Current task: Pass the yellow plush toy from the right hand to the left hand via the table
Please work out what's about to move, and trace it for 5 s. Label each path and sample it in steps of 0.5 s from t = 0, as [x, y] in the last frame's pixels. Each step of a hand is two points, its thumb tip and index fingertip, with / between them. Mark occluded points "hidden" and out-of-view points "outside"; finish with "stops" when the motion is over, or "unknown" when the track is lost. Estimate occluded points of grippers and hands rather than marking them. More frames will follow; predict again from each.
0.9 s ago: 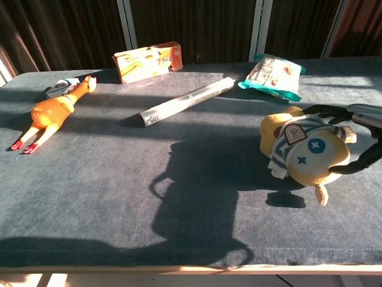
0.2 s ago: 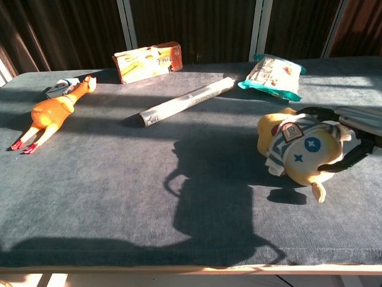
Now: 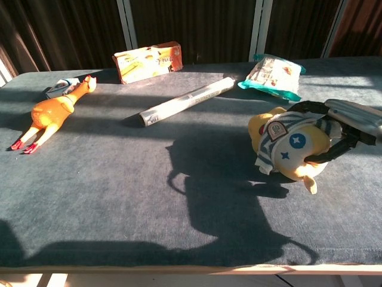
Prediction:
yellow plush toy in striped shirt: [291, 143] [248, 126] [178, 146] [172, 147] [180, 146] [182, 146] [182, 146] [185, 145] [198, 143] [201, 147] [192, 145]
right robot hand: [305, 160]/[286, 112] [263, 141]/[249, 92] [194, 158]/[185, 115] [204, 155]/[190, 97] [262, 144]/[239, 76] outside outside outside outside outside outside
left robot hand: outside outside outside outside outside outside [36, 162]/[78, 107] [113, 170]/[155, 121] [147, 167]/[189, 112] [169, 170]/[207, 114] [169, 166]/[198, 117]

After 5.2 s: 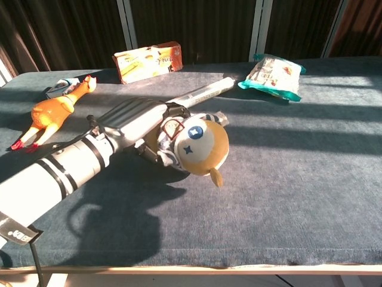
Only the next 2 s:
yellow plush toy in striped shirt: [188, 143] [93, 134] [27, 145] [28, 156] [24, 162]
left robot hand: [165, 163]/[189, 117] [69, 153]/[95, 106] [2, 167]/[25, 115] [5, 175]/[32, 111] outside

